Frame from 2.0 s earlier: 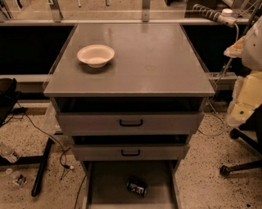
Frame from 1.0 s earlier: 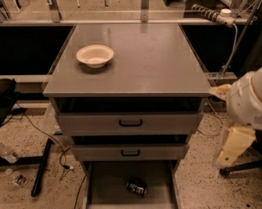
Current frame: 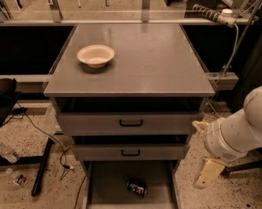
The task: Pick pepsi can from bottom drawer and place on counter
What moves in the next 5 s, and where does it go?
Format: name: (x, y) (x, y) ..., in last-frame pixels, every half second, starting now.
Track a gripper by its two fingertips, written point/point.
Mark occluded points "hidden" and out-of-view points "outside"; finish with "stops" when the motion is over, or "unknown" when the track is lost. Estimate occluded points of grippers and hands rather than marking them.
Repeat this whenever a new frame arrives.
robot gripper with yellow fingers: (192, 123)/(197, 187) (189, 133)/(190, 191) (185, 147)/(183, 198) (181, 154)/(176, 201) (177, 158)/(172, 204) (174, 158)/(170, 203) (169, 158)/(165, 201) (166, 162)/(161, 202) (164, 164)/(159, 203) (160, 166)/(156, 205) (154, 171)/(150, 207)

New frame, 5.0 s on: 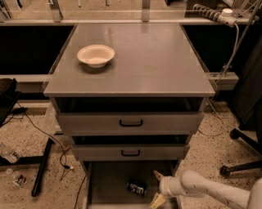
robot gripper with yellow fingers: (154, 171)/(150, 207) (148, 174)/(145, 207) (142, 176)/(140, 207) (141, 178)/(139, 207) (138, 184)/(136, 200) (138, 184)/(136, 200) (138, 185)/(136, 199) (139, 183)/(137, 201) (142, 177)/(140, 207) (140, 180)/(137, 207) (138, 185)/(135, 202)

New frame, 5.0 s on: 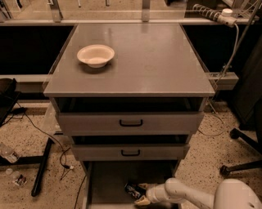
blue Pepsi can: (135, 191) (134, 191) (134, 191) (139, 189) (147, 184) (153, 175) (158, 165) (161, 162) (163, 162) (173, 150) (183, 131)
robot gripper with yellow fingers: (138, 185)/(135, 202) (138, 186)/(135, 202) (138, 186)/(135, 201) (143, 183)/(140, 199) (151, 178)/(149, 194) (156, 167)/(155, 186) (160, 157)/(162, 177) (163, 154)/(164, 173) (166, 153)/(167, 174) (176, 139)/(179, 164) (186, 118)/(191, 147)

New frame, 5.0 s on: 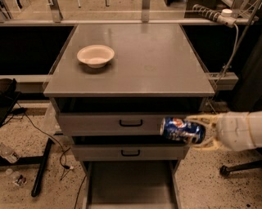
blue Pepsi can: (183, 131) (191, 107) (193, 99) (186, 77) (179, 56) (170, 56) (156, 63) (150, 62) (147, 61) (147, 62) (145, 65)
robot gripper with yellow fingers: (186, 118)/(191, 147) (195, 94)/(199, 125) (198, 86)/(202, 118) (192, 67)/(191, 96) (185, 47)/(180, 73) (177, 50)/(170, 72) (164, 57)/(156, 77) (158, 57)/(149, 76) (156, 56)/(147, 76) (155, 57)/(146, 77) (153, 60)/(145, 80)

